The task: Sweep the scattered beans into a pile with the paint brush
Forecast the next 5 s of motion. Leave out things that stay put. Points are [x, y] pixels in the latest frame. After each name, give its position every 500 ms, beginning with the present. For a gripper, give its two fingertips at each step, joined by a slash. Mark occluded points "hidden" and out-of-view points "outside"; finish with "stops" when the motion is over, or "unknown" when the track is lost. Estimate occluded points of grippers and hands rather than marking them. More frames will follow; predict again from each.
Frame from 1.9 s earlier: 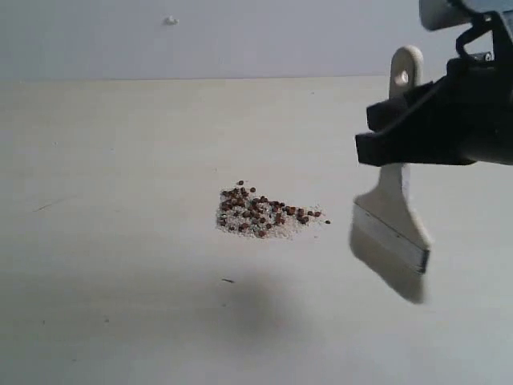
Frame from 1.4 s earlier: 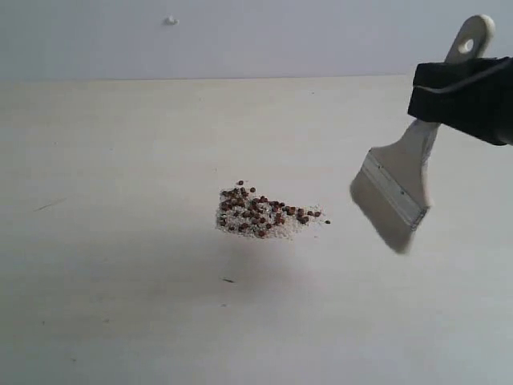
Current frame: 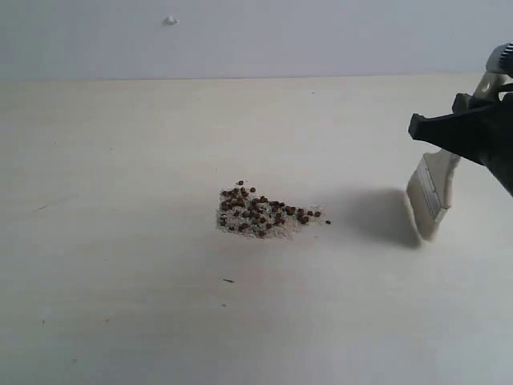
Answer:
wooden paint brush: [446, 169] [394, 178] [349, 185] [333, 181] [316, 178] [312, 188] [308, 207] [298, 225] [298, 209] [320, 162] [363, 110]
brown beans and white grains: [262, 214] [262, 214] [260, 214] [256, 215] [251, 215] stops
robot's right gripper: [458, 102]/[468, 103] [404, 109]/[414, 110] [335, 121]/[344, 122] [295, 115]/[304, 117] [312, 98]/[321, 99] [322, 119]/[332, 121] [354, 143]/[364, 147] [323, 147]/[332, 152] [325, 135]/[334, 139] [344, 78]/[355, 81] outside

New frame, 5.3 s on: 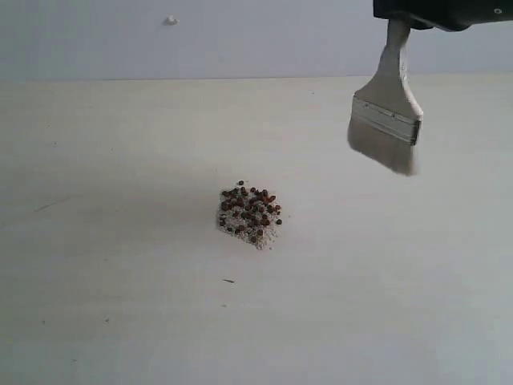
wooden paint brush: [388, 103] [370, 146] [352, 189] [349, 199] [347, 201] [344, 206] stops
robot's right gripper: [376, 5]/[384, 4] [318, 110]/[321, 111] [318, 130]/[321, 132] [320, 132]/[328, 136] [319, 124]/[340, 132] [366, 92]/[366, 92] [497, 56]/[497, 56] outside outside outside outside

